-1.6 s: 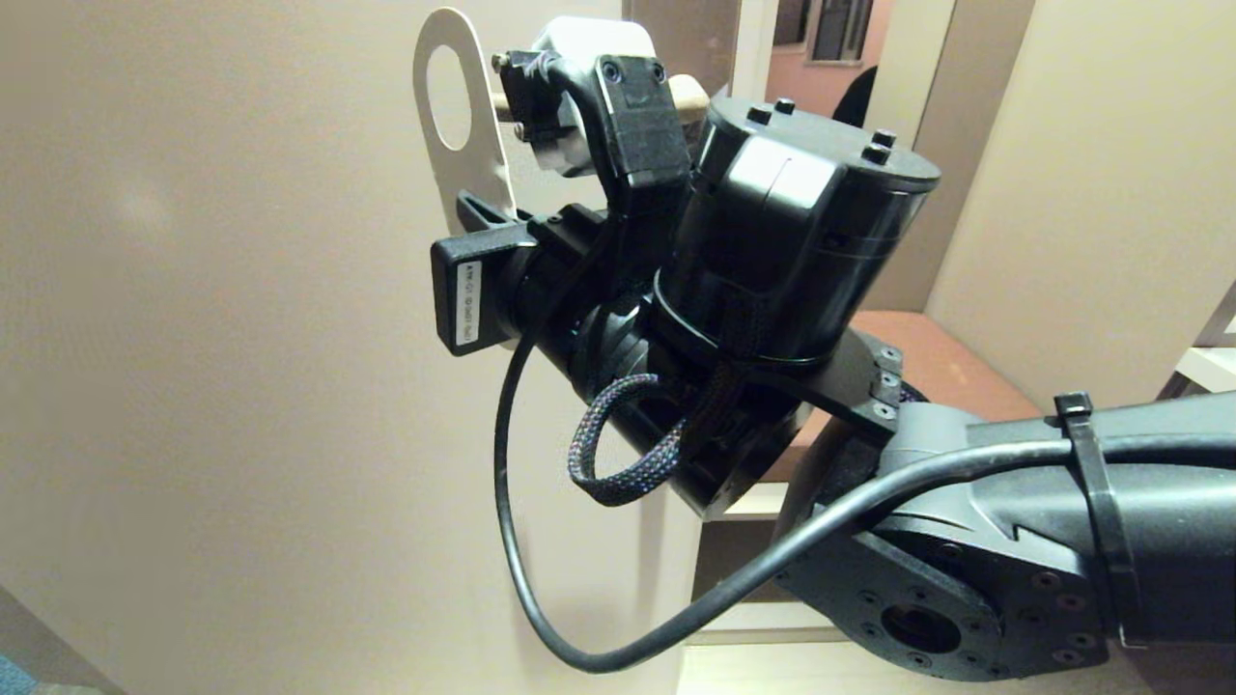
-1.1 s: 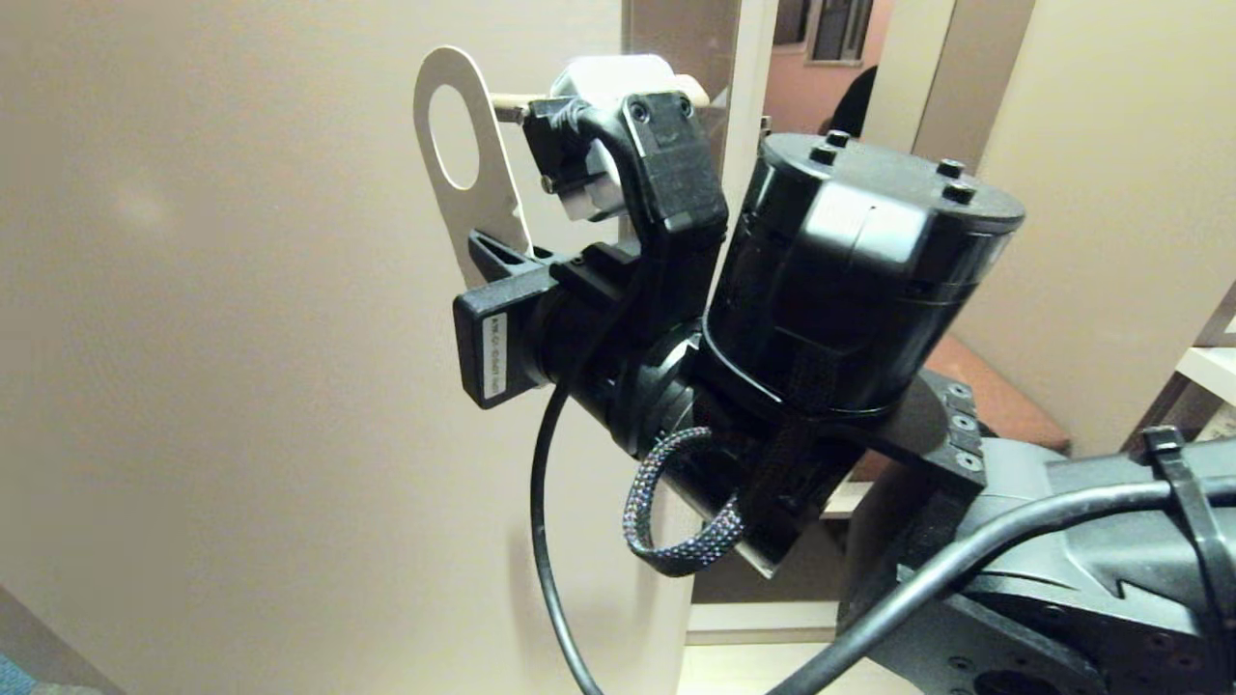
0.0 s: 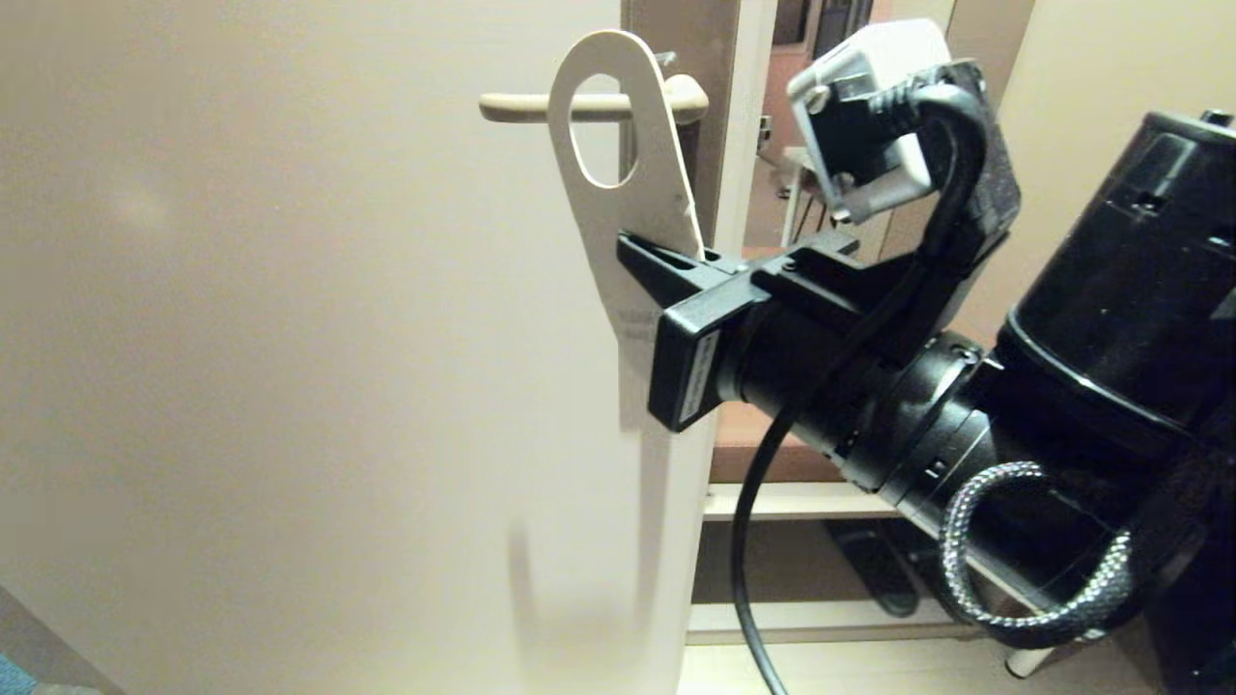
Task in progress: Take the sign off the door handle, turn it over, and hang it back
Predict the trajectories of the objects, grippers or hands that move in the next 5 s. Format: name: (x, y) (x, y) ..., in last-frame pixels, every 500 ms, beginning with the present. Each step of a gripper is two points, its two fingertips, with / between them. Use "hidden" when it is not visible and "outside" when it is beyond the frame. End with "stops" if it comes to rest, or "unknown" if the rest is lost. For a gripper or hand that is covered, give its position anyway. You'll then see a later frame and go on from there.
white door hanger sign: (628, 201) (838, 216) (1035, 258) (1190, 377) (1221, 569) (1217, 642) (1225, 653) stops
robot's right gripper: (617, 231)/(622, 230) (807, 215)/(811, 214) (1020, 258)/(1023, 257) (1182, 371)/(1186, 370) outside outside outside outside stops

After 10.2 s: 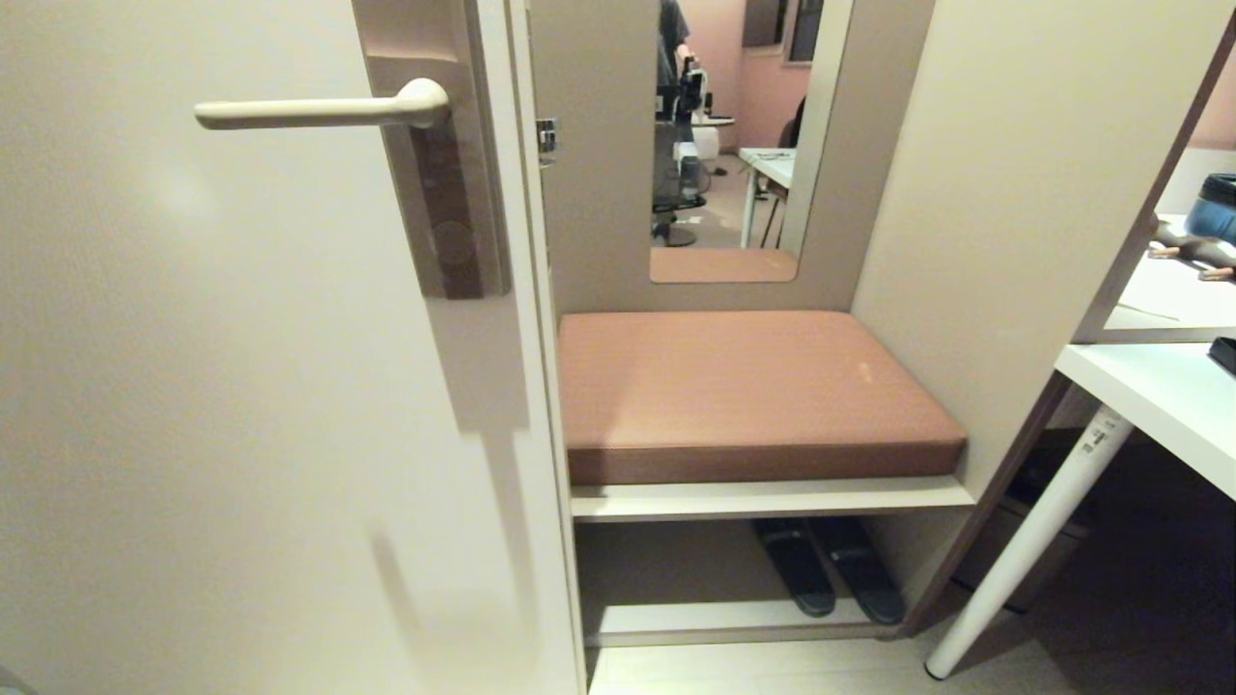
white door hanger sign: hidden hidden hidden (1228, 299) (1207, 295) (1144, 243) (1041, 120) (921, 81) (840, 74) (788, 81) (753, 88)
robot's left gripper: outside outside (9, 688)/(12, 689) (95, 441)/(97, 441) (266, 367)/(267, 368) (389, 329)/(390, 330) (468, 260)/(469, 260) (519, 238)/(521, 237) (574, 185)/(575, 184) (591, 199)/(596, 199) (577, 205)/(627, 202)
robot's right gripper: outside outside outside outside outside (1139, 264)/(1140, 262) (1005, 101)/(1004, 101) outside/(895, 0) outside outside (736, 2)/(736, 6)

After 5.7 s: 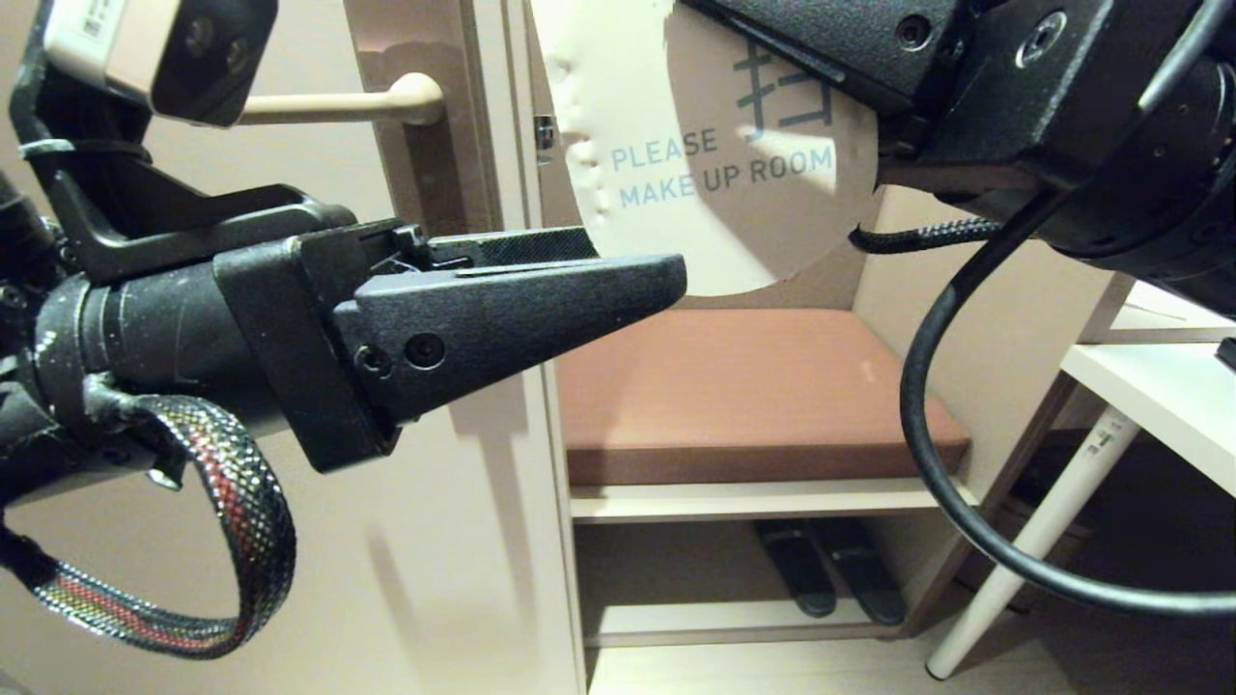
white door hanger sign: (707, 97) (639, 113) (582, 133) (559, 153) (548, 158) (544, 156) (541, 154) (527, 170) (519, 180) (510, 182) (504, 184)
robot's left gripper: (602, 249)/(686, 286) (604, 237)/(697, 274) (613, 245)/(714, 294) (606, 252)/(705, 309) (614, 254)/(680, 294) (638, 268)/(641, 270) (640, 287)/(643, 289) (636, 311)/(639, 314) (630, 317)/(632, 319) (626, 323)/(628, 326) (624, 327)/(626, 329)
robot's right gripper: outside outside outside (497, 9)/(500, 13) (491, 37)/(494, 41) (492, 51)/(495, 55) (488, 55)/(492, 58) (488, 69)/(492, 72) (495, 82)/(498, 85) (506, 69)/(509, 72) (509, 61)/(512, 64)

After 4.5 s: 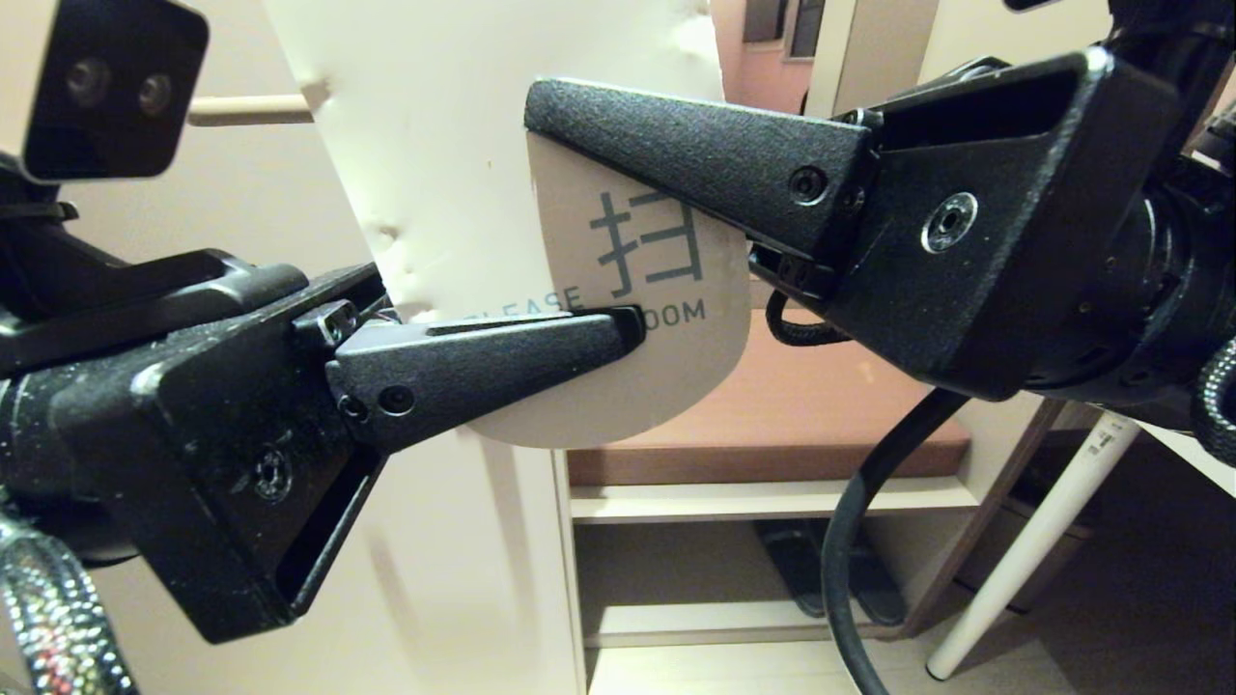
white door hanger sign: (510, 181) (505, 184) (500, 185) (497, 183) (481, 183) (454, 191) (433, 193) (388, 198) (326, 207) (265, 216) (245, 236)
robot's left gripper: (626, 322)/(628, 325) (624, 327)/(627, 329) (623, 333)/(625, 336) (624, 332)/(626, 335) (615, 329)/(617, 331) (598, 349)/(599, 352) (586, 351)/(588, 355) (568, 339)/(570, 342) (529, 337)/(530, 340) (465, 373)/(464, 378) (399, 448)/(396, 456)
robot's right gripper: (505, 71)/(508, 74) (509, 61)/(512, 63) (508, 56)/(515, 64) (463, 4)/(537, 89) outside/(577, 105) outside/(622, 85) outside/(681, 19) outside (974, 115)/(973, 116) (1058, 305)/(1059, 305) (1187, 481)/(1190, 480)

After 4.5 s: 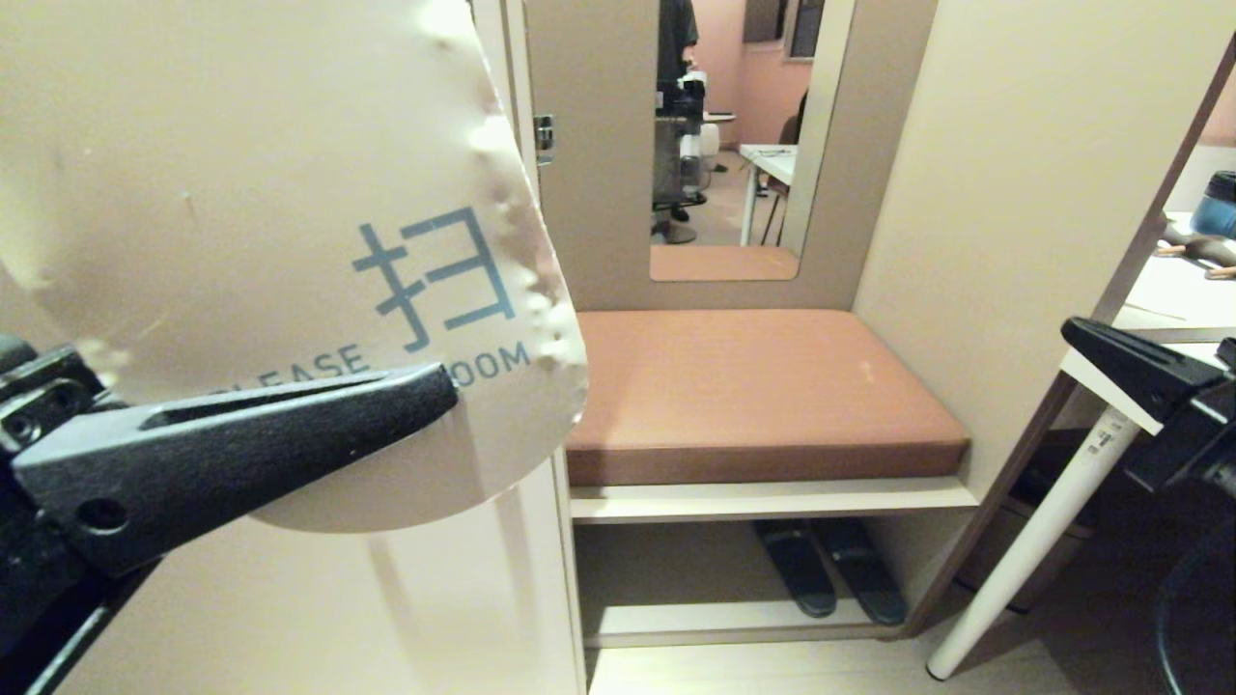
white door hanger sign: (261, 216) (244, 238) (228, 260) (210, 276) (183, 226) (153, 198) (127, 200) (115, 228) (117, 233) (138, 210) (166, 204)
robot's left gripper: (458, 382)/(457, 387) (398, 450)/(396, 457) (404, 480)/(402, 487) (407, 462)/(406, 468) (364, 374)/(365, 378) (289, 304)/(290, 305) (222, 307)/(224, 308) (173, 327)/(176, 328) (193, 325)/(196, 326) (205, 297)/(208, 297) (227, 295)/(229, 296)
robot's right gripper: (1065, 319)/(1067, 318) (1193, 491)/(1195, 490) outside outside outside stops

